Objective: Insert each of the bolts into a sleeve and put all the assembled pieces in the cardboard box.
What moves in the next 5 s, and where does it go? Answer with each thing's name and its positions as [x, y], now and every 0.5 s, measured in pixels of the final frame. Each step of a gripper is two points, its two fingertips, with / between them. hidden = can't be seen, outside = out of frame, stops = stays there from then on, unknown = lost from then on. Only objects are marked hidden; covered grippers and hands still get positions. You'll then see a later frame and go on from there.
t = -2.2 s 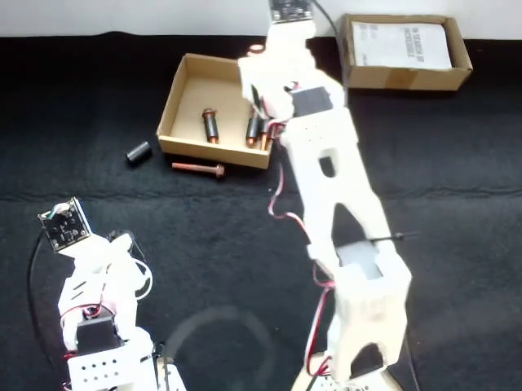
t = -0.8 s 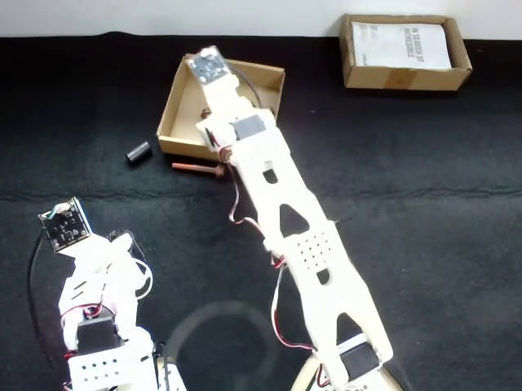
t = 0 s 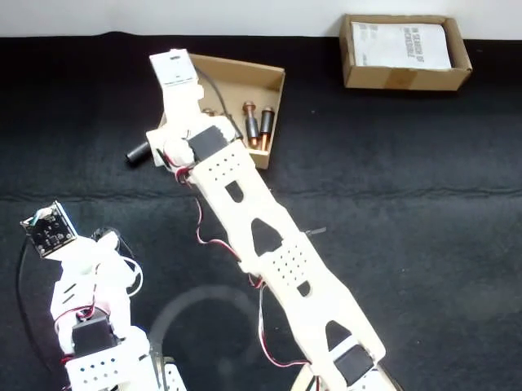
bare copper bolt: hidden hidden [198, 170] [197, 172] [183, 199] [172, 217] [172, 218] [172, 218] hidden hidden hidden
left gripper: [98, 231]/[111, 229] [98, 231]/[111, 229] [98, 231]/[111, 229] [98, 231]/[111, 229] [98, 231]/[111, 229] [85, 232]/[98, 228] [42, 264]/[55, 257] [7, 295]/[20, 287] [8, 293]/[22, 285] stops
right gripper: [181, 155]/[200, 147] [189, 163]/[207, 155] [197, 170]/[213, 162] [198, 175]/[215, 167] [187, 188]/[203, 179] [176, 200]/[192, 190] [175, 200]/[192, 189] [179, 196]/[196, 186] [161, 211]/[178, 201] [138, 198]/[158, 188] [120, 159]/[145, 151]

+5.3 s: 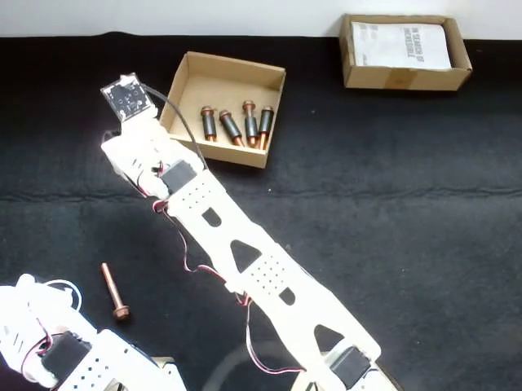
right gripper: [108, 135]/[137, 129] [115, 141]/[147, 135] [117, 148]/[157, 139] [123, 165]/[160, 152] [117, 170]/[154, 152] [108, 172]/[147, 147] [116, 172]/[152, 150] [130, 173]/[160, 153] [143, 173]/[168, 157] [157, 159]/[180, 146] [157, 154]/[181, 144]

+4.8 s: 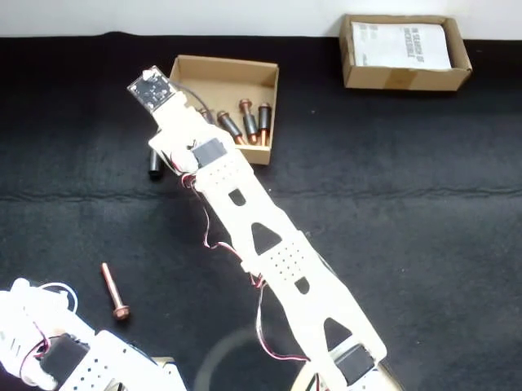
black sleeve: [156, 164] hidden hidden hidden hidden hidden hidden [266, 126] [360, 177] [347, 210] [330, 229]
left gripper: [7, 295]/[20, 287] [7, 295]/[20, 287] [7, 295]/[20, 287] [7, 295]/[20, 287] [7, 295]/[20, 286] [7, 294]/[20, 286] [19, 290]/[33, 283] [50, 295]/[65, 288] [79, 303]/[94, 295] [84, 303]/[100, 295] [86, 303]/[102, 295]
right gripper: [166, 147]/[188, 138] [145, 163]/[169, 152] [148, 166]/[170, 156] [151, 169]/[170, 160] [155, 165]/[173, 156] [159, 160]/[175, 152] [166, 123]/[188, 115] [248, 131]/[279, 125] [342, 175]/[372, 176] [333, 208]/[358, 210] [316, 230]/[338, 231]

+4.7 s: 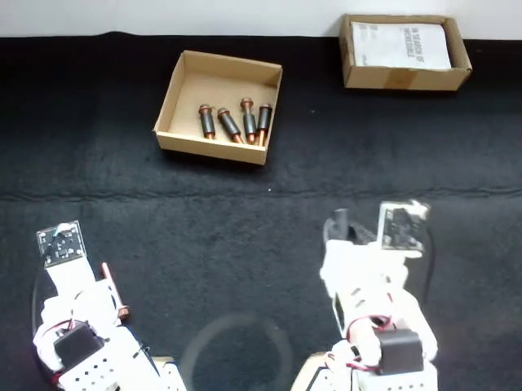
black sleeve: [342, 224] hidden hidden hidden [317, 248] [317, 248] [317, 250] [317, 249] [316, 253] hidden hidden
left gripper: [86, 303]/[102, 295] [86, 303]/[102, 295] [86, 303]/[102, 295] [89, 286]/[109, 279] [94, 270]/[119, 264] [109, 276]/[134, 270] [115, 277]/[139, 272] [115, 277]/[139, 272] stops
right gripper: [329, 222]/[352, 224] [315, 233]/[335, 232] [307, 228]/[326, 225] [305, 226]/[327, 222] [306, 228]/[329, 222] [306, 234]/[329, 228] [303, 237]/[326, 234] [307, 244]/[329, 239] [312, 256]/[333, 252] [308, 260]/[329, 256] [308, 259]/[326, 254]

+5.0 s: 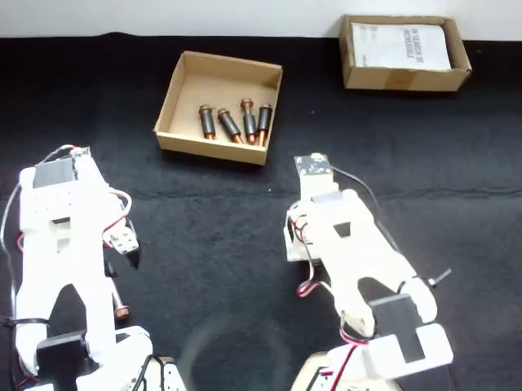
black sleeve: hidden hidden hidden hidden hidden [307, 248] hidden hidden hidden [350, 231] [353, 224]
left gripper: [113, 275]/[137, 269] [106, 278]/[130, 270] [105, 279]/[130, 272] [105, 278]/[129, 271] [104, 277]/[125, 269] [103, 275]/[122, 268] [102, 280]/[120, 274] [98, 297]/[115, 293] [96, 313]/[110, 308] [97, 316]/[110, 310] [109, 306]/[121, 301]
right gripper: [308, 259]/[326, 254] [306, 252]/[322, 247] [296, 223]/[314, 218] [288, 208]/[308, 203] [290, 231]/[312, 225] [292, 255]/[316, 248] [313, 247]/[335, 245] [314, 248]/[336, 246] [321, 247]/[343, 245] [332, 236]/[356, 236] [336, 227]/[363, 229]

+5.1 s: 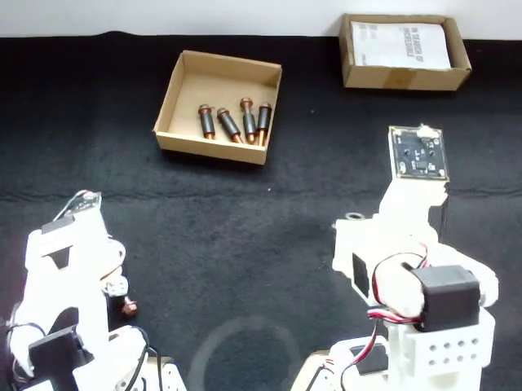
bare copper bolt: [119, 288] [135, 276] hidden [153, 252] [152, 255] [152, 260] [152, 263] [151, 263] [150, 262] [150, 262] hidden
black sleeve: [354, 222] [356, 221] [361, 232] [367, 254] [368, 262] [365, 260] [364, 259] [364, 259] [364, 258] [367, 251] [374, 235]
left gripper: [112, 303]/[124, 298] [142, 273]/[153, 267] [157, 256]/[167, 248] [154, 257]/[160, 247] [153, 262]/[156, 250] [153, 267]/[155, 255] [153, 270]/[155, 257] [152, 270]/[155, 257] [152, 268]/[154, 257] [146, 251]/[148, 241] [131, 209]/[136, 202]
right gripper: [337, 226]/[365, 227] [339, 225]/[368, 227] [344, 236]/[372, 239] [350, 256]/[378, 261] [352, 264]/[379, 269] [349, 262]/[376, 267] [347, 261]/[374, 266] [347, 261]/[374, 266] [347, 261]/[374, 266] [350, 253]/[378, 258] [358, 234]/[386, 241]

